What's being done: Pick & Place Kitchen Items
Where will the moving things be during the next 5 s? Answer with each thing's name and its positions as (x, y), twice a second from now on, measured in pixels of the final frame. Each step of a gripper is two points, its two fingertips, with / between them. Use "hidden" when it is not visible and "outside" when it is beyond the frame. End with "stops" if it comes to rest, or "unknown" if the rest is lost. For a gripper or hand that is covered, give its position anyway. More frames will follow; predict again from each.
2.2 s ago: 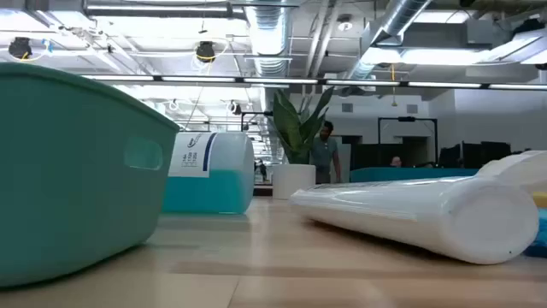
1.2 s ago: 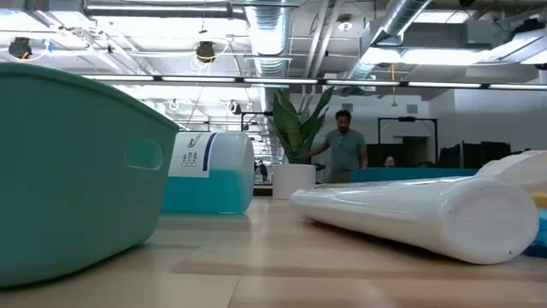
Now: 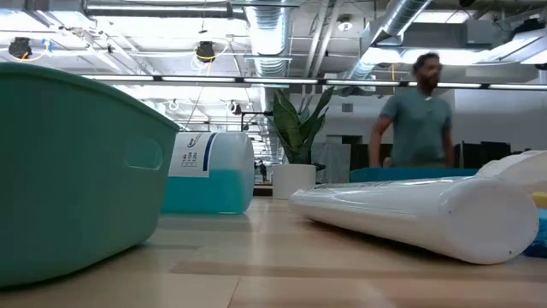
robot's left gripper: outside outside outside outside (223, 1)/outside outside outside outside outside stops
robot's right gripper: outside outside outside outside outside outside outside/(474, 4) (525, 26)/(528, 43) outside (540, 122)/outside (541, 187)/outside

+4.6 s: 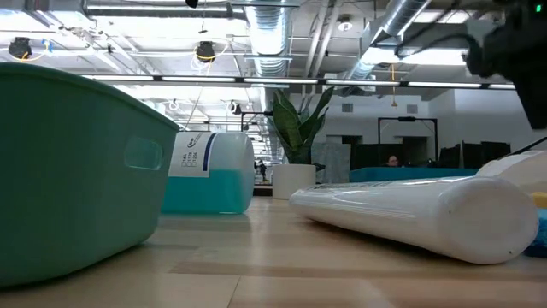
crumpled white paper towel: (526, 174) (524, 174) (510, 167) (492, 156) (439, 104) (361, 38) (317, 13) (298, 4) (288, 1) hidden hidden
robot's right gripper: (542, 138)/outside (545, 197)/outside outside (545, 219)/outside (422, 75)/(422, 76) outside outside outside outside outside outside

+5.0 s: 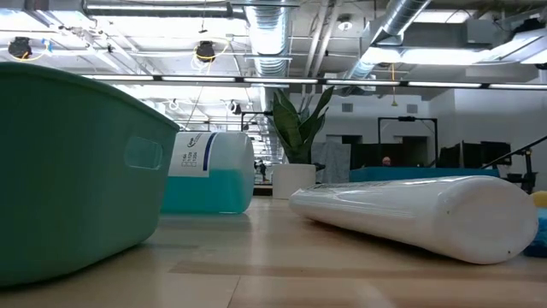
crumpled white paper towel: hidden (230, 3) hidden hidden hidden (175, 28) (171, 61) (166, 103) (165, 135) hidden hidden
robot's left gripper: outside outside outside outside outside (200, 24)/(201, 23) (187, 93)/(188, 93) (184, 129)/(185, 130) (176, 141)/(175, 142) (170, 152)/(169, 152) (165, 167)/(164, 168)

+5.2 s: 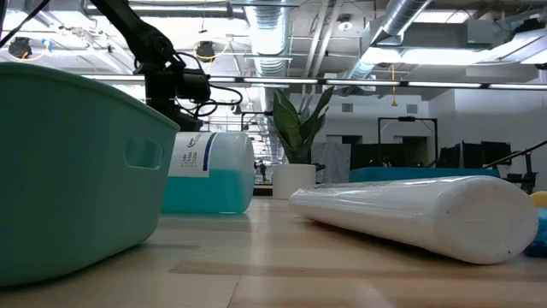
robot's left gripper: (166, 168)/(164, 169) (172, 164)/(165, 168) (181, 139)/(173, 145) (175, 135)/(170, 141) (191, 131)/(194, 131) (186, 165)/(187, 165) (191, 135)/(193, 135) (188, 88)/(196, 83) (191, 45)/(197, 29) (156, 40)/(171, 21) (108, 87)/(127, 81)

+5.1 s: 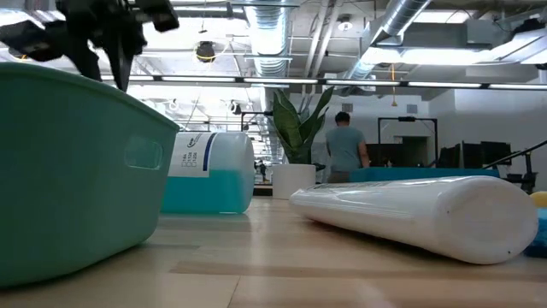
spray bottle with blue liquid: (169, 173) (187, 173) (210, 174) (210, 174) (207, 173) (214, 173) (222, 173) stops
white plastic bottle: (426, 216) (426, 216) (426, 216) (426, 216) (430, 216) (435, 216) (440, 216) (445, 217) stops
robot's left gripper: (104, 101)/(121, 98) (135, 136)/(149, 133) (136, 111)/(151, 107) (132, 122)/(147, 120) (94, 126)/(134, 124) (102, 162)/(147, 154) (125, 163)/(164, 152) (168, 91)/(169, 70) (144, 143)/(122, 137) (135, 164)/(110, 161) (137, 163)/(113, 160)

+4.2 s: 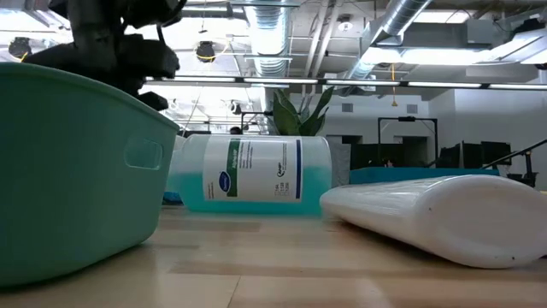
spray bottle with blue liquid: (226, 173) (225, 173) (225, 173) (224, 173) (224, 173) (224, 173) (229, 171) (235, 167) (244, 152) (252, 138) (234, 121)
robot's left gripper: (139, 157)/(113, 154) (137, 163)/(114, 161) (135, 163)/(112, 160) (102, 158)/(92, 151) (68, 148)/(79, 130) (63, 174)/(76, 150) (74, 177)/(81, 157) (93, 149)/(94, 144) (118, 88)/(119, 84) (131, 65)/(132, 61) (148, 32)/(148, 28)

